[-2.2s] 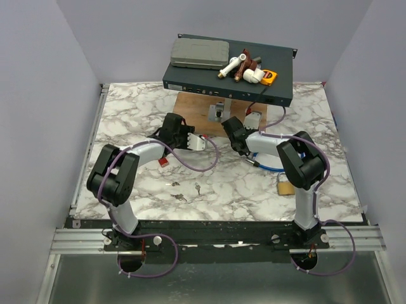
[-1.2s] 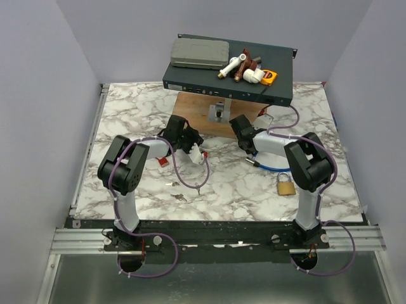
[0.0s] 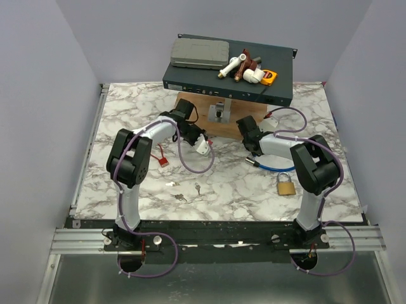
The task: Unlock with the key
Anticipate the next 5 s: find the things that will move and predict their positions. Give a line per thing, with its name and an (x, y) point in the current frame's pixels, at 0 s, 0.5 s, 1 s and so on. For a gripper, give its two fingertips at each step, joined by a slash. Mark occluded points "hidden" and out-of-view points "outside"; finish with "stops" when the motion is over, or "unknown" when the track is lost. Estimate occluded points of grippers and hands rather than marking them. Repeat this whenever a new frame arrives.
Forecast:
dark equipment shelf on wooden base: (228, 85) (228, 85) (228, 85) (230, 81) (232, 76) stops
robot's left gripper: (204, 139)/(204, 139) (208, 135)/(208, 136) (208, 136)/(208, 136) (208, 132)/(208, 132) (211, 124)/(210, 124) (200, 121)/(199, 127) (157, 148)/(160, 155) (149, 161)/(152, 168) stops
robot's right gripper: (251, 143)/(251, 143) (251, 143)/(251, 143) (251, 143)/(252, 143) (253, 140)/(253, 140) (254, 132)/(255, 132) (259, 139)/(266, 144) (273, 166)/(288, 177) (276, 175)/(289, 185) (269, 178)/(276, 183) (274, 167)/(282, 171) (275, 175)/(283, 180)

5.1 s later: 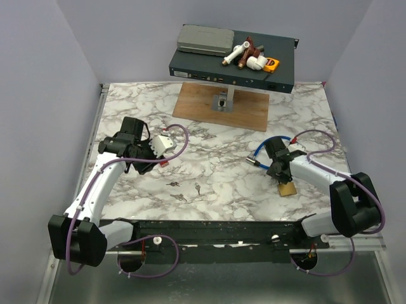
brass padlock: (286, 186) (257, 176) (224, 164) (193, 153) stops
blue cable lock: (275, 155) (275, 154) (275, 153) (275, 152) (273, 152) (272, 152) (262, 152) (250, 152) stops
robot's left gripper: (148, 163)/(151, 169) (147, 164)/(150, 170) (147, 164)/(150, 170) (143, 164)/(147, 170) (142, 164)/(146, 171) (142, 165)/(147, 171) (143, 165)/(147, 171) (143, 165)/(147, 172) (142, 160)/(154, 177) (134, 160)/(148, 174) (134, 163)/(149, 175)
robot's right gripper: (274, 175)/(282, 180) (267, 172)/(267, 172) (219, 156)/(219, 156) (180, 147)/(185, 148) (223, 131)/(235, 135) (255, 152)/(267, 158) (242, 152)/(251, 157) (218, 146)/(228, 151) (204, 161)/(219, 159) (181, 172)/(192, 164) (166, 186)/(174, 175)

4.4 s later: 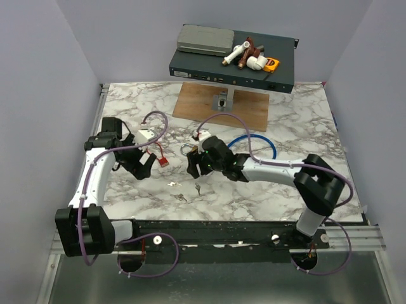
small silver key: (173, 184) (173, 184) (173, 184) hidden hidden hidden (180, 182) (182, 175) (181, 173) (178, 173) (173, 172)
robot's left gripper: (136, 161)/(150, 175) (134, 162)/(148, 175) (135, 163)/(149, 175) (136, 162)/(150, 175) (139, 163)/(152, 177) (147, 163)/(157, 179) (161, 162)/(162, 181) (170, 156)/(171, 177) (173, 164)/(174, 186) (179, 165)/(179, 188) (179, 163)/(179, 183)
robot's right gripper: (187, 171)/(199, 164) (166, 186)/(174, 175) (170, 187)/(176, 177) (173, 184)/(173, 184) (178, 185)/(178, 185) (180, 184)/(180, 184) (179, 178)/(179, 178) (181, 170)/(181, 169) (182, 168)/(182, 168) (177, 166)/(177, 166) (172, 167)/(172, 167)

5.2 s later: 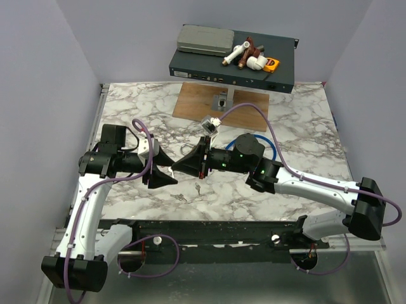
small silver key: (172, 172) (173, 174) (176, 175) (177, 172) (178, 166) (178, 163) (178, 161) (179, 160) (179, 159) (177, 159) (174, 164)
robot's left gripper: (179, 166)/(179, 180) (178, 170)/(178, 174) (176, 170)/(177, 174) (174, 170)/(175, 188) (177, 175)/(178, 189) (180, 165)/(182, 175) (182, 163)/(182, 168) (182, 164)/(182, 167) (182, 162)/(182, 163) (181, 163)/(181, 163) (171, 155)/(171, 156)
robot's right gripper: (172, 167)/(172, 167) (173, 169)/(173, 168) (177, 171)/(177, 171) (178, 168)/(178, 168) (179, 159)/(179, 159) (178, 156)/(179, 156) (180, 156)/(180, 155) (182, 153)/(182, 153) (179, 156)/(180, 155) (179, 156)/(179, 156) (188, 159)/(188, 158)

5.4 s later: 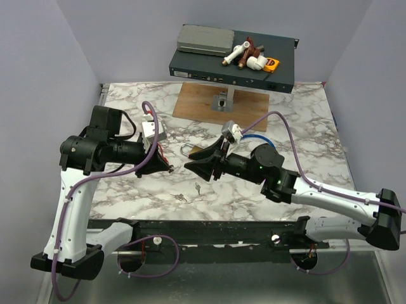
small silver key: (171, 168) (174, 177) (173, 178) (173, 181) (176, 179) (187, 176) (199, 173) (210, 168) (215, 161) (217, 159) (219, 159)
robot's left gripper: (169, 167)/(169, 167) (171, 176)/(171, 176) (172, 178)/(172, 179) (172, 179)/(172, 179) (172, 172)/(173, 181) (165, 151)/(172, 170) (152, 149)/(157, 167) (152, 136)/(150, 154) (156, 143)/(152, 157) (158, 155)/(154, 163) (156, 161)/(156, 161)
robot's right gripper: (185, 165)/(188, 156) (176, 178)/(176, 163) (172, 179)/(172, 174) (172, 177)/(172, 177) (174, 176)/(174, 176) (187, 176)/(187, 175) (201, 169)/(201, 169) (211, 164)/(211, 164) (217, 156)/(217, 156) (218, 154)/(218, 154) (220, 153)/(220, 153)

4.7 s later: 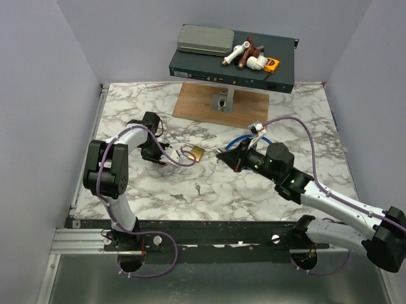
red cable padlock: hidden hidden hidden (176, 150) (179, 147) (175, 137) (165, 127) (168, 134) (169, 139) (170, 140) (172, 141)
small silver key: (217, 159) (220, 159) (222, 159) (224, 158) (222, 159) (217, 158) (207, 155) (200, 153) (194, 151) (191, 153) (190, 156)
robot's left gripper: (158, 156)/(155, 162) (157, 161)/(157, 161) (173, 160)/(172, 160) (176, 159)/(176, 159) (182, 161)/(182, 161) (176, 138)/(176, 139) (164, 129)/(164, 130) (170, 140)/(170, 141) (171, 143)/(171, 143) (171, 143)/(172, 144) (174, 145)/(174, 145)
robot's right gripper: (218, 154)/(219, 154) (220, 153)/(221, 153) (227, 155)/(227, 155) (229, 154)/(229, 154) (225, 154)/(226, 154) (219, 155)/(219, 155) (203, 150)/(203, 150) (198, 150)/(198, 150) (197, 151)/(197, 151) (193, 156)/(193, 156) (191, 156)/(192, 156)

